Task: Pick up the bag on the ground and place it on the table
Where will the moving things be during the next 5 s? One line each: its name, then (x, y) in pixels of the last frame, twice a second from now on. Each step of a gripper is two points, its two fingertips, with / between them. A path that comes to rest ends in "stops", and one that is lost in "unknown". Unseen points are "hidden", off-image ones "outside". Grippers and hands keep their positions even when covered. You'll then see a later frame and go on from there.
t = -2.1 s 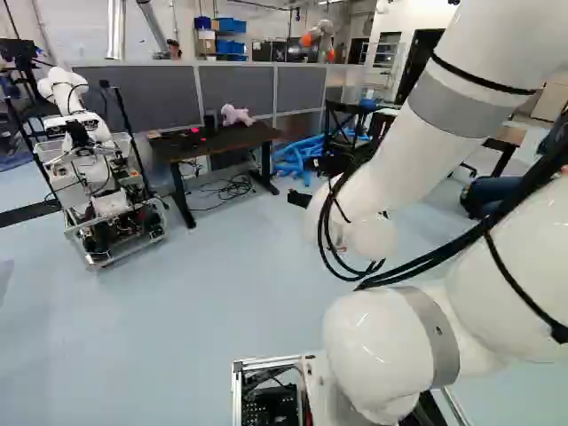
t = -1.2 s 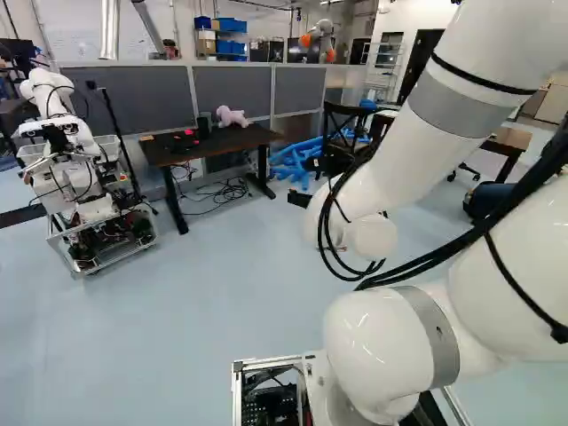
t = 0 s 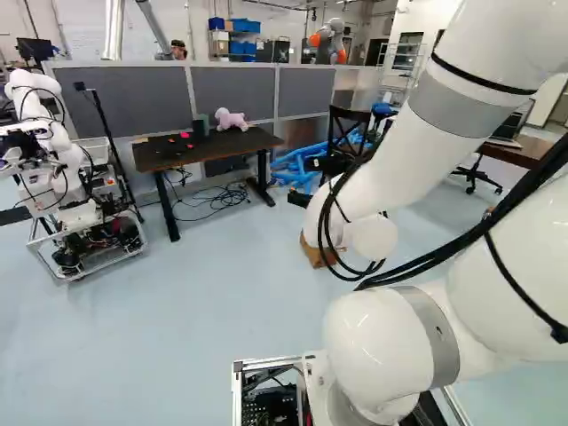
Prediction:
brown paper bag: (319, 240) (318, 247) (316, 254) (305, 264) (296, 275) (289, 287) (287, 291) stops
robot's right gripper: (294, 191)/(332, 190) (294, 191)/(332, 190) (294, 191)/(332, 190) (294, 191)/(332, 190) (294, 191)/(332, 190) (294, 191)/(332, 190) (296, 188)/(334, 187) (296, 186)/(332, 186) (293, 190)/(328, 189) (291, 198)/(324, 197) (289, 207)/(321, 206)

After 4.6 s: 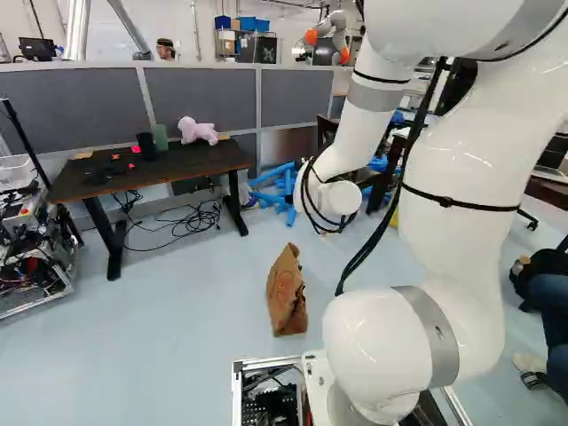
robot's right gripper: (291, 200)/(324, 199) (289, 209)/(320, 208) (288, 217)/(318, 216) (286, 224)/(315, 223) (283, 233)/(311, 231) (281, 241)/(309, 239) (281, 249)/(309, 248) (282, 258)/(309, 258) (284, 265)/(311, 265) (284, 268)/(311, 268) (283, 271)/(310, 271)

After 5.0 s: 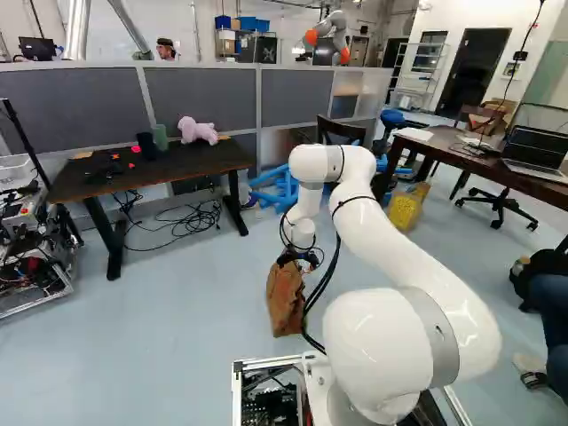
brown paper bag: (287, 291) (287, 292) (287, 293) (288, 295) (293, 297) (298, 299) (299, 301) stops
robot's right gripper: (283, 271)/(310, 271) (283, 277)/(309, 277) (283, 282)/(308, 282) (290, 284)/(300, 284) (295, 283)/(295, 283) (294, 282)/(295, 282) (295, 284)/(296, 284) (296, 286)/(297, 286) (297, 286)/(298, 286) stops

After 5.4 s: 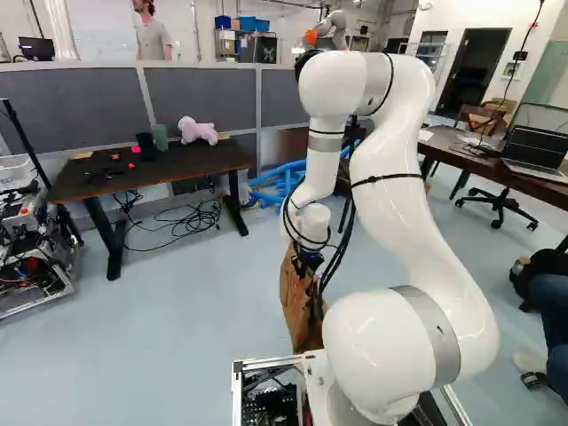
brown paper bag: (304, 302) (305, 299) (306, 295) (309, 290) (313, 283) (316, 276) (317, 268) (318, 260) (318, 251) (318, 241) (316, 233)
robot's right gripper: (302, 282)/(303, 282) (304, 280)/(305, 279) (306, 277)/(307, 277) (309, 275)/(310, 275) (313, 268)/(314, 268) (317, 260)/(318, 260) (316, 251)/(318, 251) (316, 241)/(317, 241) (315, 232)/(316, 232) (312, 222)/(313, 222) (310, 212)/(311, 212)

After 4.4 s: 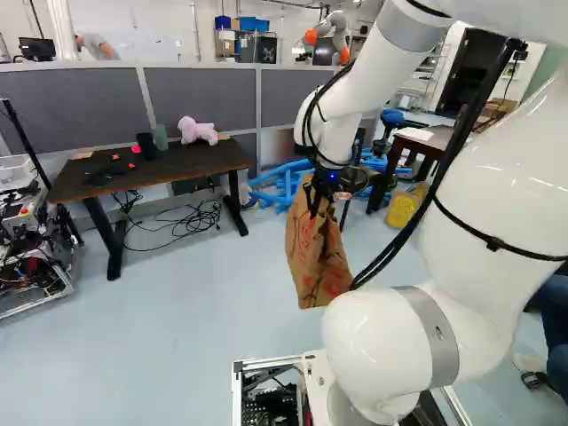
brown paper bag: (318, 243) (317, 234) (315, 225) (314, 217) (314, 207) (315, 198) (315, 188) (317, 178) (319, 171) stops
robot's right gripper: (313, 224)/(314, 224) (310, 214)/(311, 214) (308, 205)/(310, 205) (307, 195)/(308, 195) (306, 185)/(307, 185) (306, 176)/(307, 176) (307, 165)/(309, 165) (309, 154)/(310, 154) (310, 145)/(312, 146) stops

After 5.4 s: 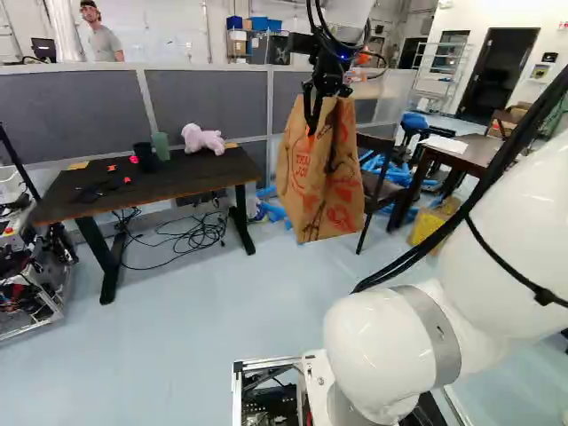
brown paper bag: (319, 171) (319, 171) (320, 171) (320, 171) (321, 171) (320, 170) (318, 168) (315, 169) (311, 170) (307, 172) (303, 176)
robot's right gripper: (310, 145)/(312, 145) (310, 145)/(312, 145) (310, 145)/(312, 145) (310, 145)/(312, 145) (310, 145)/(312, 145) (310, 145)/(312, 145) (310, 144)/(311, 144) (308, 141)/(309, 141) (304, 145)/(306, 145) (300, 150)/(301, 150) (297, 156)/(298, 156)

